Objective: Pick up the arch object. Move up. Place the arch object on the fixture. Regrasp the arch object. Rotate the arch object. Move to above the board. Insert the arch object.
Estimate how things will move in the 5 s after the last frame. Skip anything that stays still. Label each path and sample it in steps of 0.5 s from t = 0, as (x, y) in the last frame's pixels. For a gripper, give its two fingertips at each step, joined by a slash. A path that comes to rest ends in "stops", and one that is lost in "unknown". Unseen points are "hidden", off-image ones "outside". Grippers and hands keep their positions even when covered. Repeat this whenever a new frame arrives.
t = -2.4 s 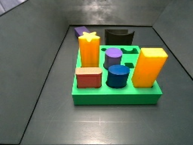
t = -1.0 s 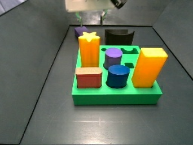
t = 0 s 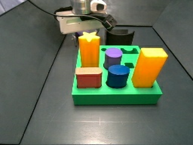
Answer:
purple arch block: (84, 36) (84, 36) (83, 35) (83, 31) (82, 27) (82, 17) (81, 5) (84, 0) (93, 0) (103, 0) (110, 1)
gripper: (94, 42)/(78, 45) (90, 42)/(82, 44) (88, 42)/(81, 43) (89, 40)/(82, 42) (88, 32)/(80, 33) (88, 22)/(80, 24) (87, 9)/(78, 10) (90, 1)/(81, 2) outside outside (116, 3)/(107, 4)

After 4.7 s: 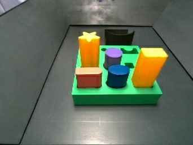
purple arch block: (106, 0) (113, 2) (118, 3) (120, 6) (121, 9) (121, 15) (121, 21) (120, 28) stops
gripper: outside (120, 6)/(110, 7) (127, 6)/(117, 7) (129, 6)/(119, 6) (129, 6)/(119, 6) (127, 22)/(118, 21) (126, 30)/(117, 30) (130, 30)/(113, 30) (135, 18)/(114, 18) (139, 2)/(115, 2) outside

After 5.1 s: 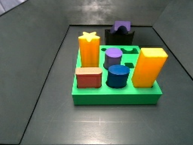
purple arch block: (120, 30) (120, 30) (120, 30) (120, 30) (120, 30) (120, 30) (120, 30) (120, 30) (119, 26) (112, 12) (102, 1)
gripper: outside outside outside outside outside outside (136, 4)/(114, 3) (133, 21)/(113, 21) (126, 29)/(118, 30) (118, 13)/(109, 13) outside

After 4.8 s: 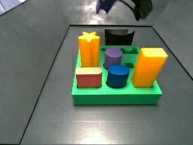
purple arch block: (107, 2) (94, 0) (89, 0) (88, 1) (88, 3) (85, 4) stops
gripper: (112, 1)/(103, 1) outside outside outside outside outside outside outside outside outside outside

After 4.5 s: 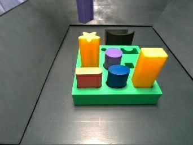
purple arch block: (85, 4) (85, 4) (84, 4) (83, 5) (83, 16) (84, 24) (84, 27) stops
gripper: outside outside outside outside (79, 6)/(89, 6) (81, 19)/(89, 19) (81, 19)/(89, 19) (77, 19)/(93, 19) (75, 8)/(95, 8) (73, 1)/(94, 0) (74, 2)/outside

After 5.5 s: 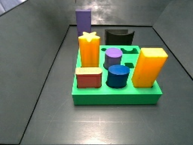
purple arch block: (84, 27) (84, 27) (84, 27) (84, 27) (84, 27) (84, 27) (84, 27) (84, 27) (84, 27) (82, 24) (78, 10)
gripper: (76, 3)/outside (79, 3)/outside (83, 4)/outside (87, 3)/outside (90, 3)/outside (93, 2)/outside (94, 1)/(74, 1) (94, 3)/(73, 3) (94, 18)/(74, 17) (87, 17)/(78, 17) (84, 3)/(75, 2)

